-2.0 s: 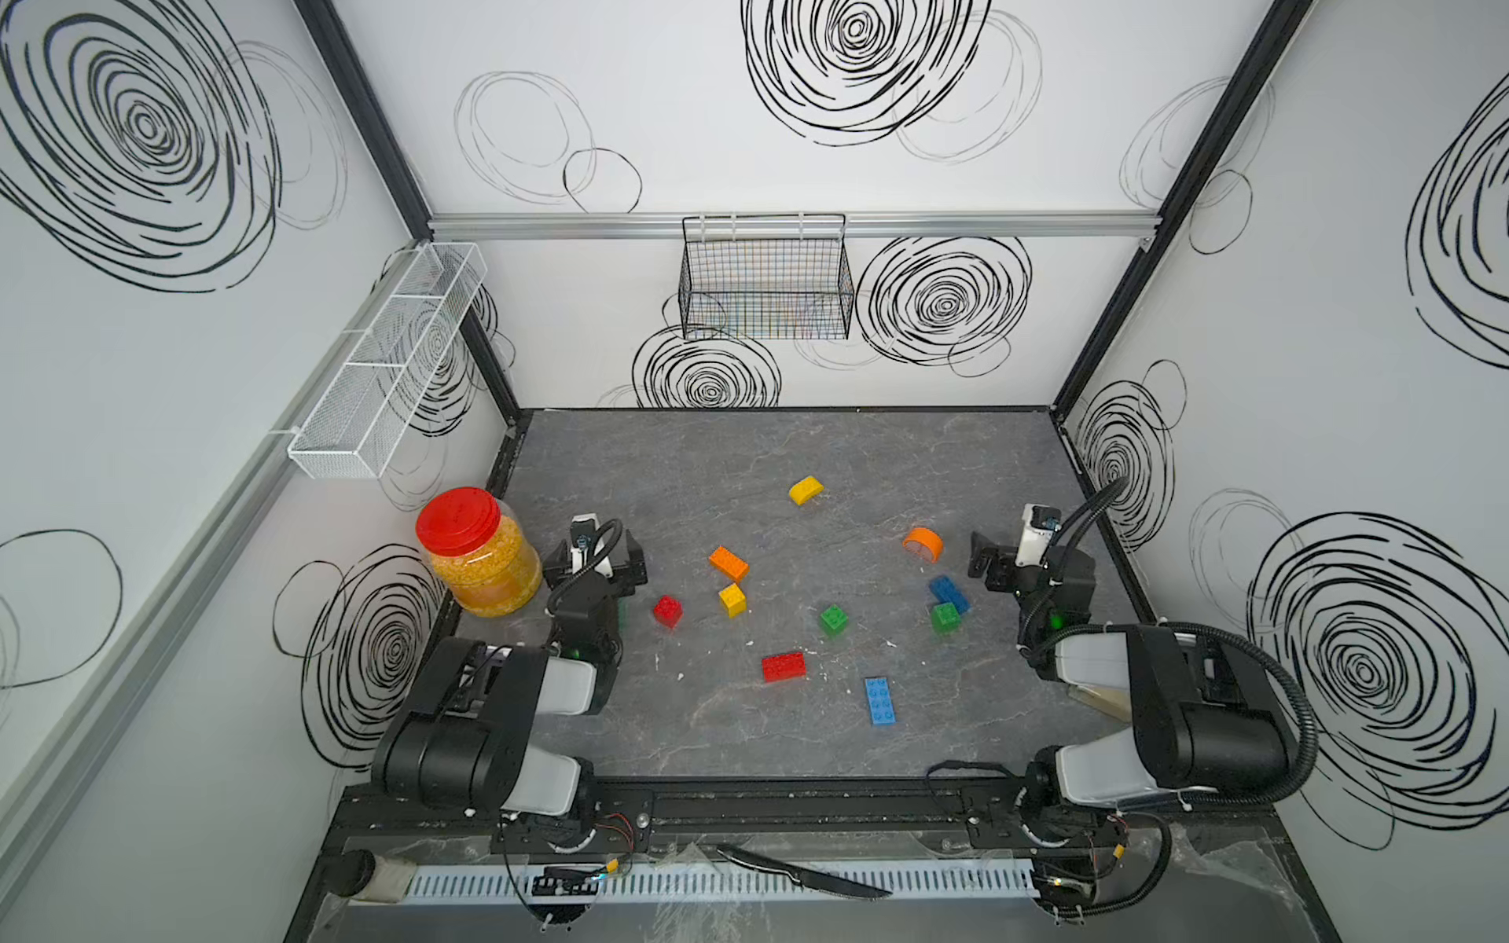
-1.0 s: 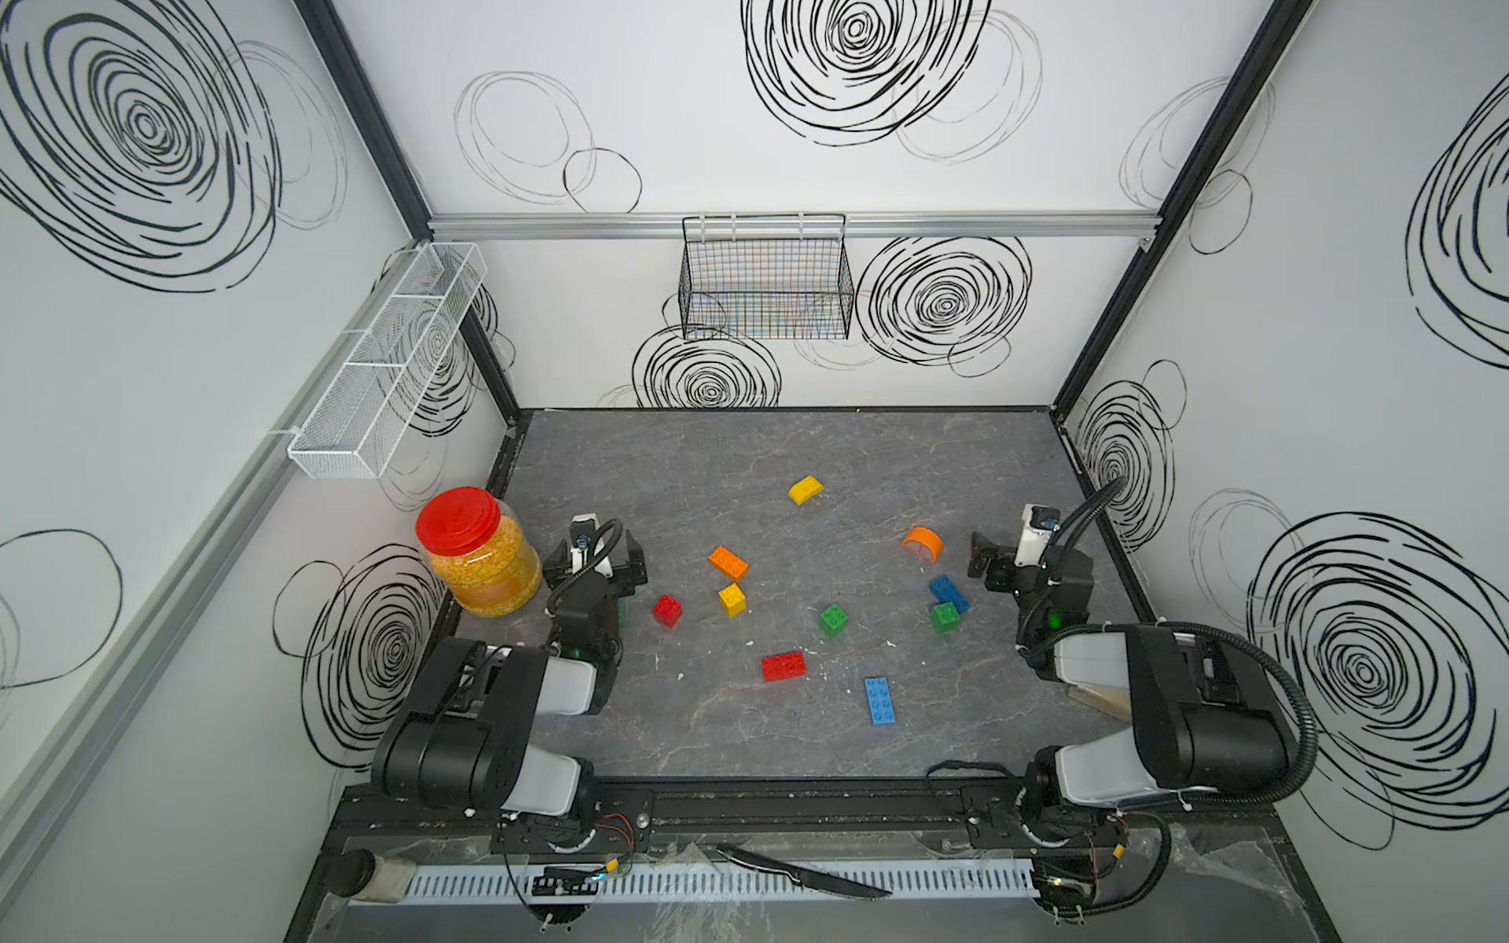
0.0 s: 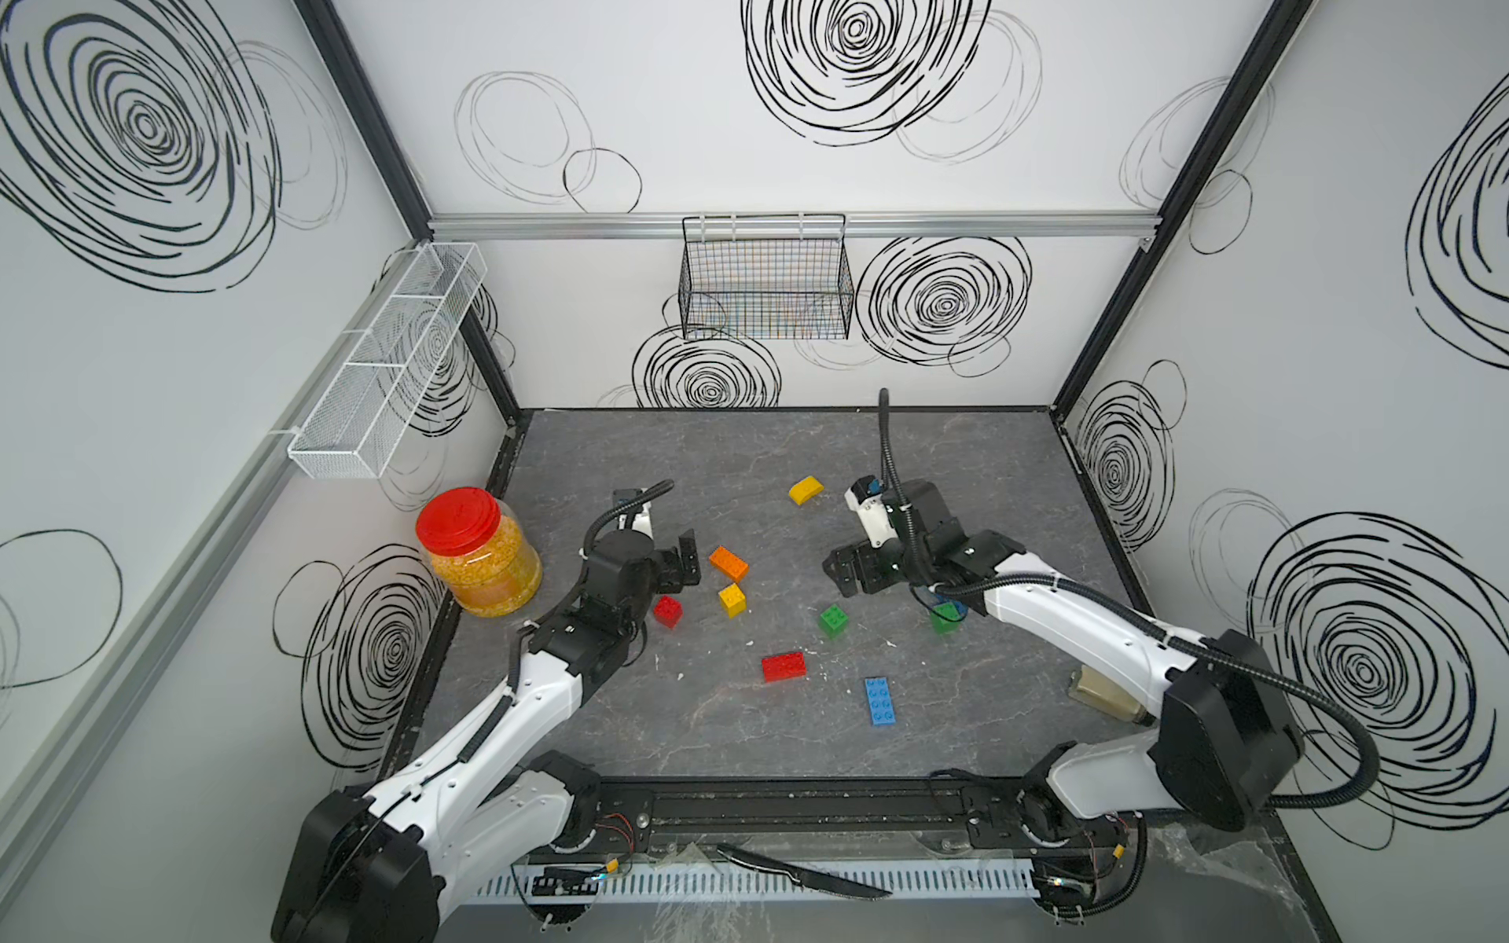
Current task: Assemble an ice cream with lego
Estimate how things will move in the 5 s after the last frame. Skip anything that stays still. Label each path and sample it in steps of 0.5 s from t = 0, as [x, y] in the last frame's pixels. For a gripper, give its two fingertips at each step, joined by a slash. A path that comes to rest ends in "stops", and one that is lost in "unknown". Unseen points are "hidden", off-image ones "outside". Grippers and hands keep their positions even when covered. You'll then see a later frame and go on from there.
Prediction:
small green lego brick: [832, 618] [832, 618] [832, 620] [830, 625] hidden hidden [824, 603] [827, 590] stops
left gripper: [637, 521]/[691, 535] [657, 550]/[698, 553] [670, 569]/[702, 564] stops
right gripper: [828, 563]/[863, 547] [813, 600]/[850, 587] [806, 623]/[844, 611] [813, 627]/[848, 615] [818, 632]/[846, 622] [816, 626]/[844, 620] [809, 606]/[838, 604] [811, 594]/[841, 592] [846, 598]/[880, 597] [889, 606]/[928, 607] [921, 614]/[965, 616]

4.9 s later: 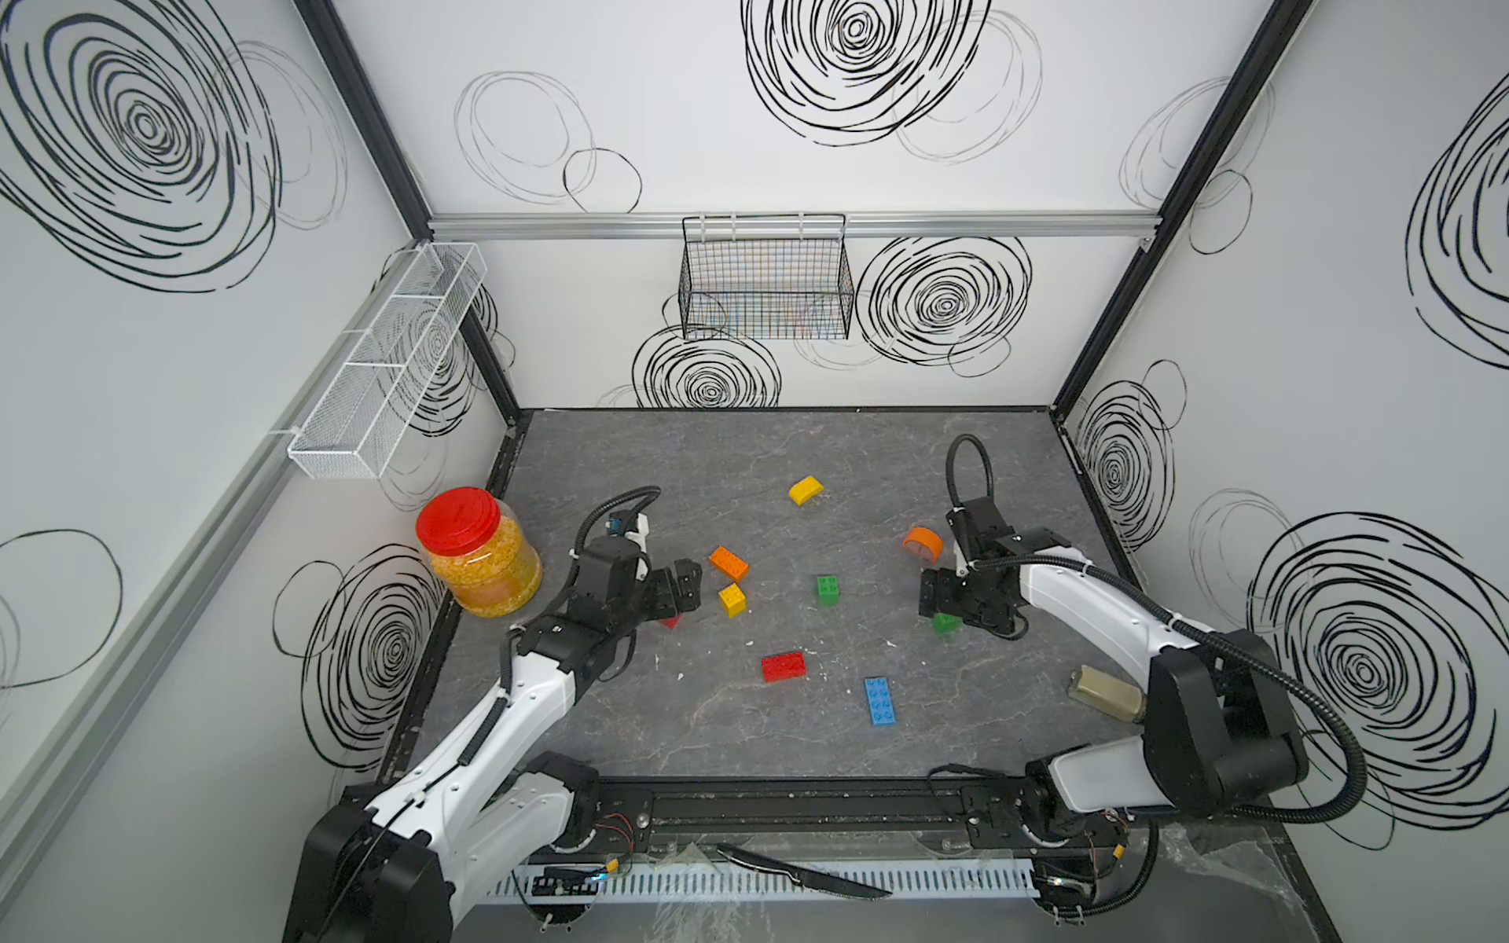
small green lego brick: [946, 618] [937, 618] [932, 618] [929, 618] [929, 616] [912, 604] [854, 584] [828, 579] stops
right gripper: [924, 613]/[967, 615] [910, 618]/[956, 619] [905, 615]/[951, 617] [911, 613]/[947, 617] [914, 613]/[946, 616] [900, 600]/[929, 604] [841, 584]/[871, 585] [812, 581]/[842, 581] stops

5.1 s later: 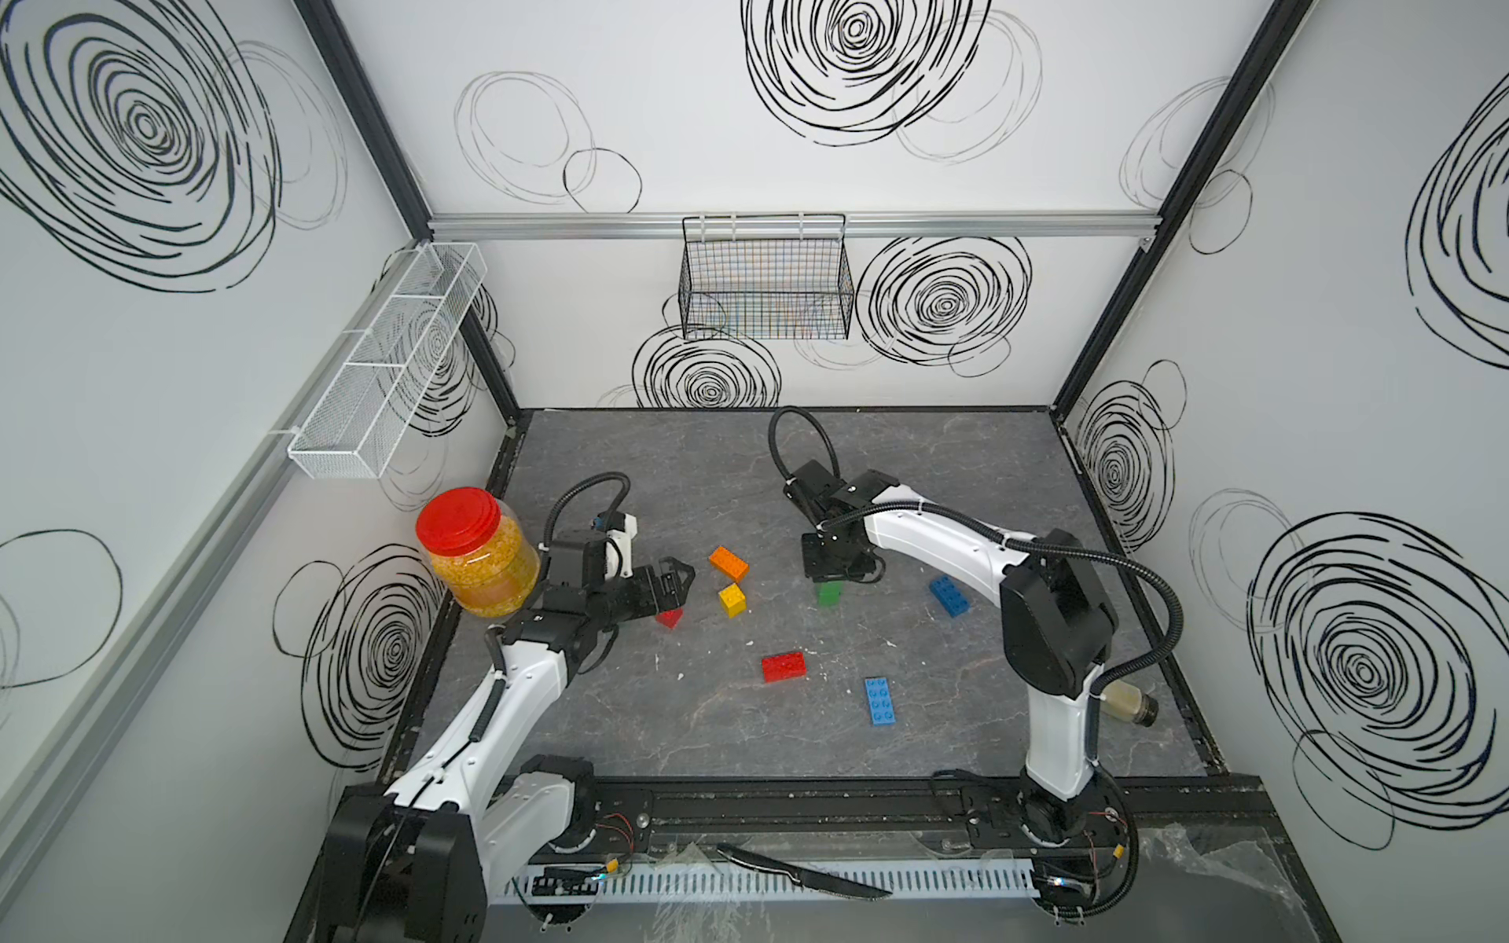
right gripper: [811, 575]/[842, 575] [814, 578]/[844, 578] [816, 580]/[846, 580] [824, 583]/[857, 585] [828, 585]/[861, 587] [828, 585]/[861, 587] [828, 585]/[861, 587] [826, 586]/[865, 587] [824, 587]/[870, 587] [851, 578]/[904, 590] [910, 566]/[971, 608]

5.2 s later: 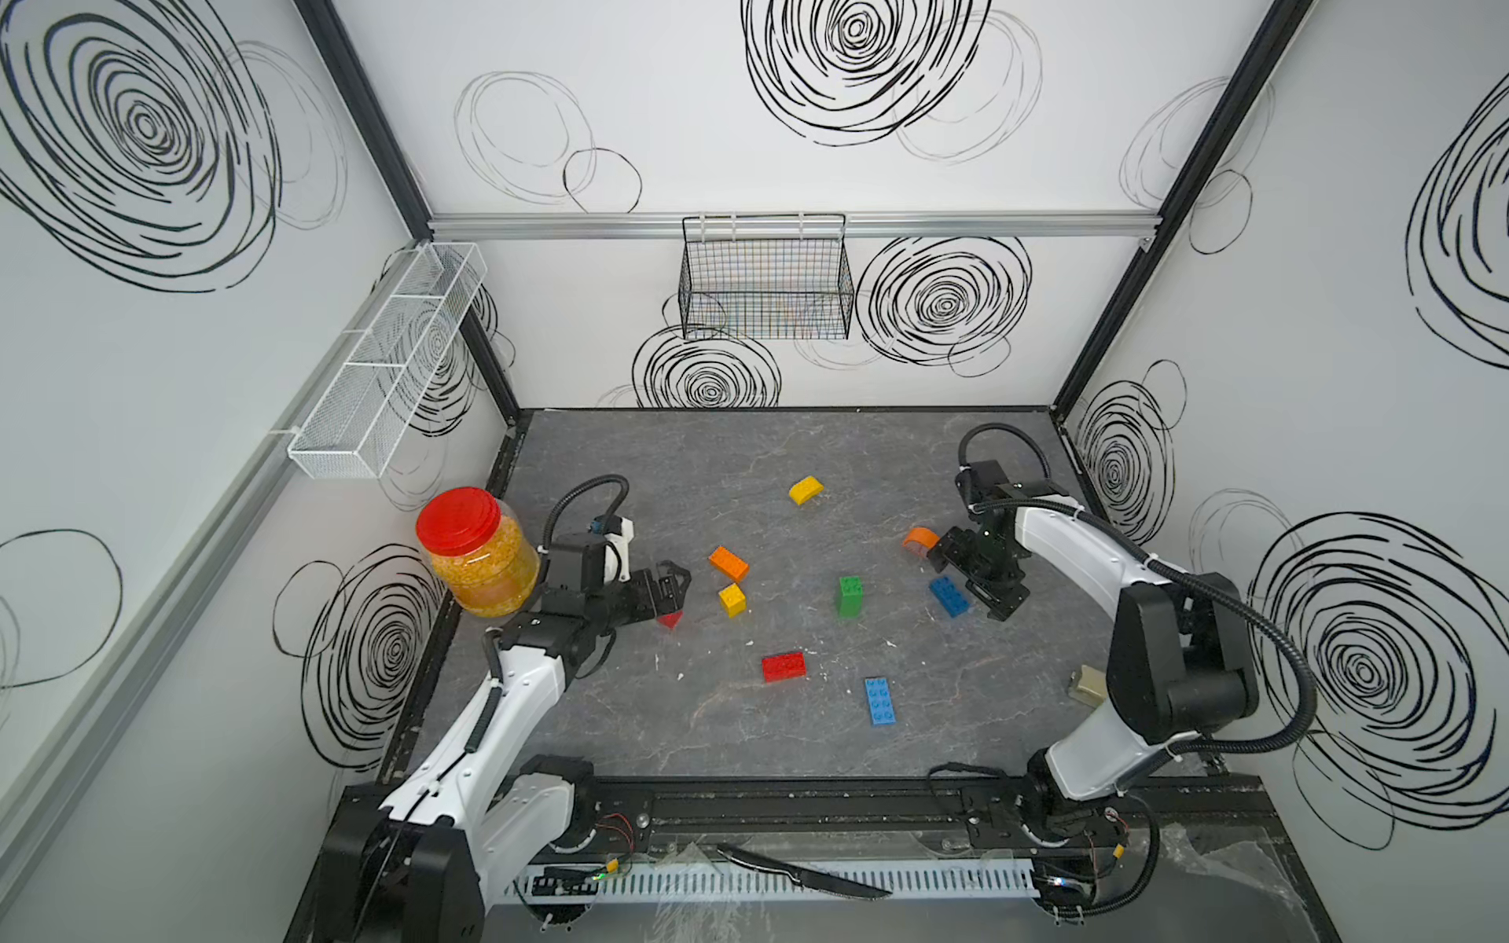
dark blue lego brick: [948, 594] [948, 594] [948, 594] [948, 594] [940, 586] [933, 577] [883, 552] [858, 559] [854, 573] stops
right gripper: [934, 561]/[997, 615] [931, 564]/[986, 618] [929, 568]/[978, 618] [929, 571]/[971, 613] [922, 565]/[966, 603] [916, 560]/[961, 594] [863, 543]/[912, 559] [835, 555]/[885, 558] [829, 572]/[880, 570] [832, 580]/[882, 575] [835, 582]/[884, 578]

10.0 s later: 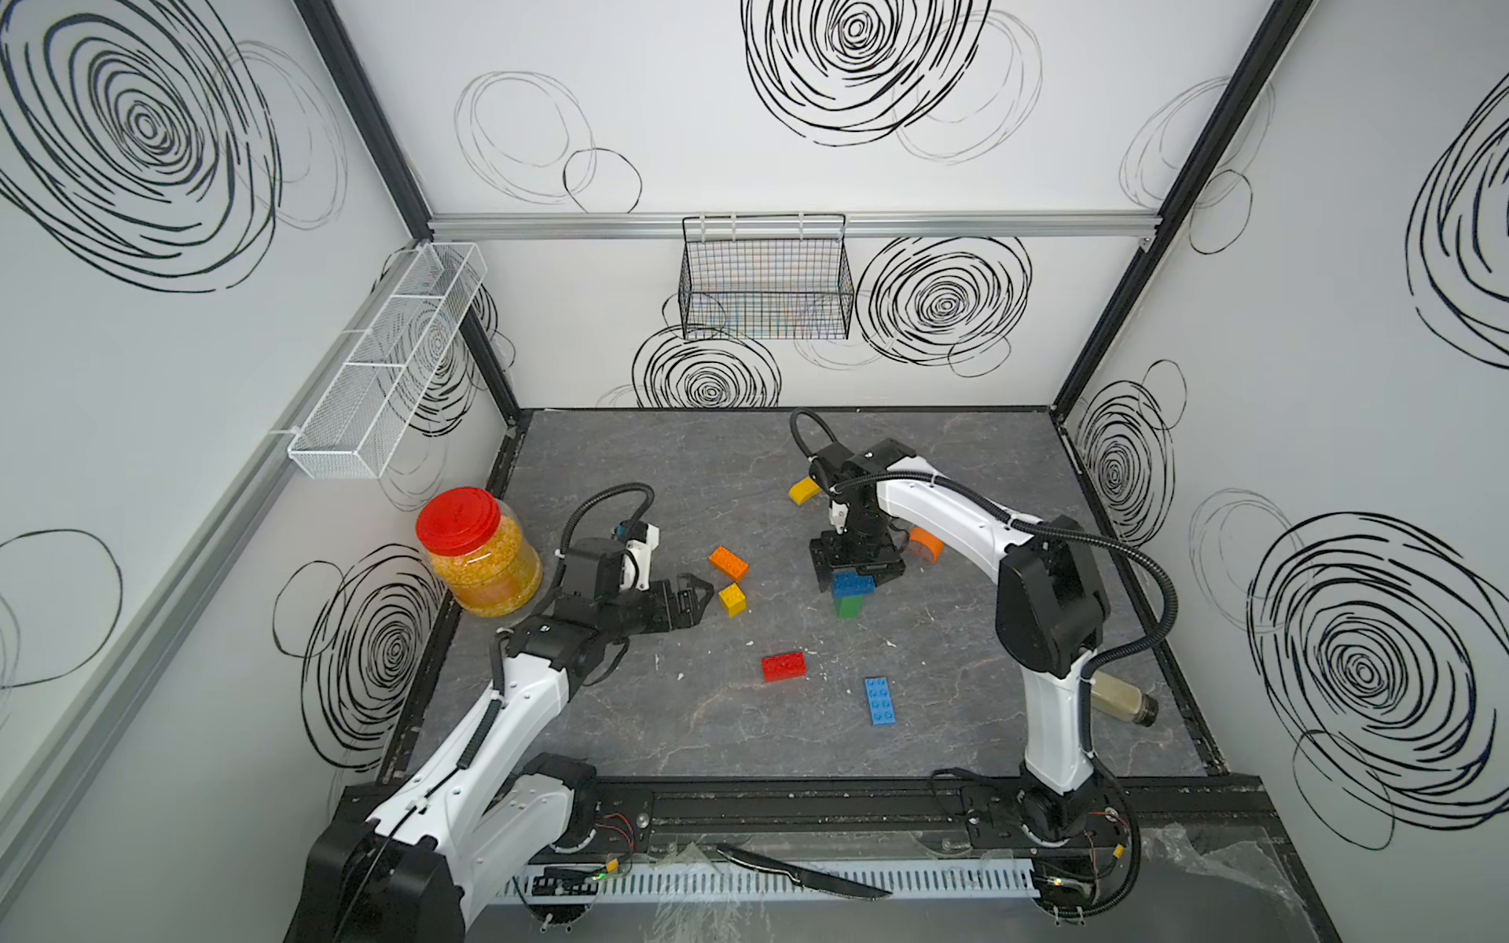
light blue lego brick: [879, 700] [879, 700] hidden hidden hidden hidden [910, 681] stops
right gripper: [820, 582]/[884, 578] [830, 586]/[894, 581] [846, 681]/[905, 673] [851, 734]/[907, 726] [859, 734]/[908, 729] [879, 711]/[923, 714] [901, 679]/[946, 691] [877, 672]/[943, 688] stops

